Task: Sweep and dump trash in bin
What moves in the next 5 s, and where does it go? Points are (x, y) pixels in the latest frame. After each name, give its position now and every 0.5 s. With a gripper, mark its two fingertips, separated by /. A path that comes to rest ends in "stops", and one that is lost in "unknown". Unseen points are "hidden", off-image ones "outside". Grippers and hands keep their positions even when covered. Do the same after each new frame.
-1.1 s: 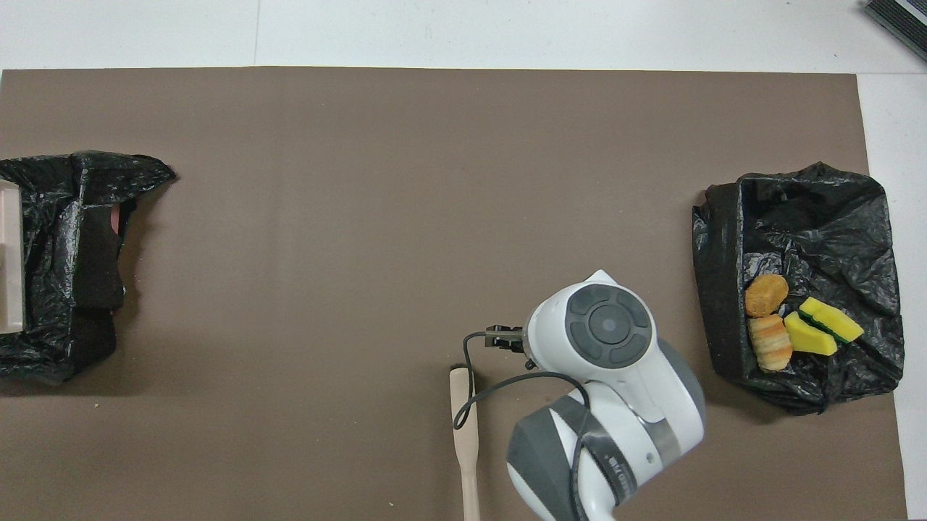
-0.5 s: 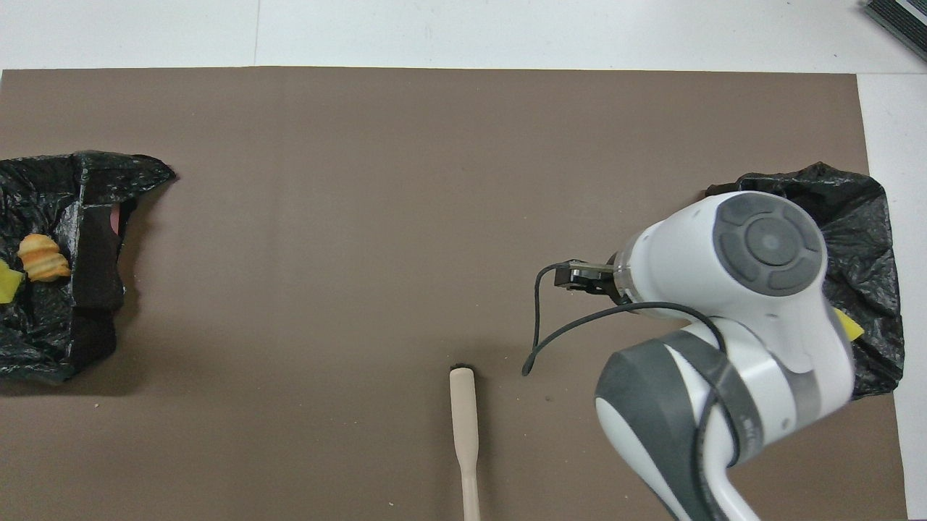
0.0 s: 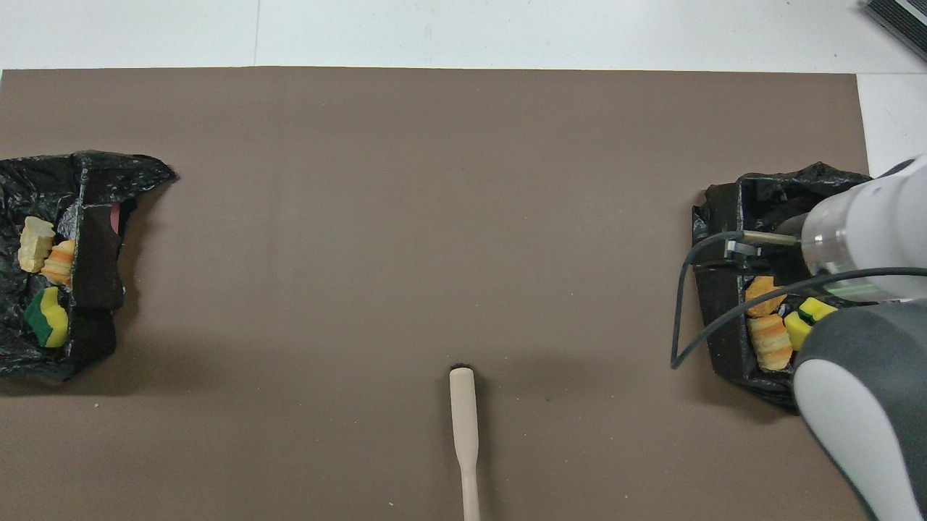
beige dustpan: hidden hidden (1, 203) (66, 223) (218, 239) (357, 248) (447, 272) (492, 285) stops
robot's left gripper: outside outside outside outside (112, 287)/(102, 268) (299, 328)/(282, 315) (438, 356)/(419, 350) (487, 360)/(462, 354) (435, 286)/(378, 286) (310, 224)/(252, 222) (191, 225)/(126, 223)
robot's right gripper: (772, 276)/(699, 262) (909, 278)/(826, 268) outside/(864, 281) outside/(866, 282) outside/(867, 282) outside/(866, 286) outside/(868, 287) outside/(869, 279) outside/(868, 271) stops

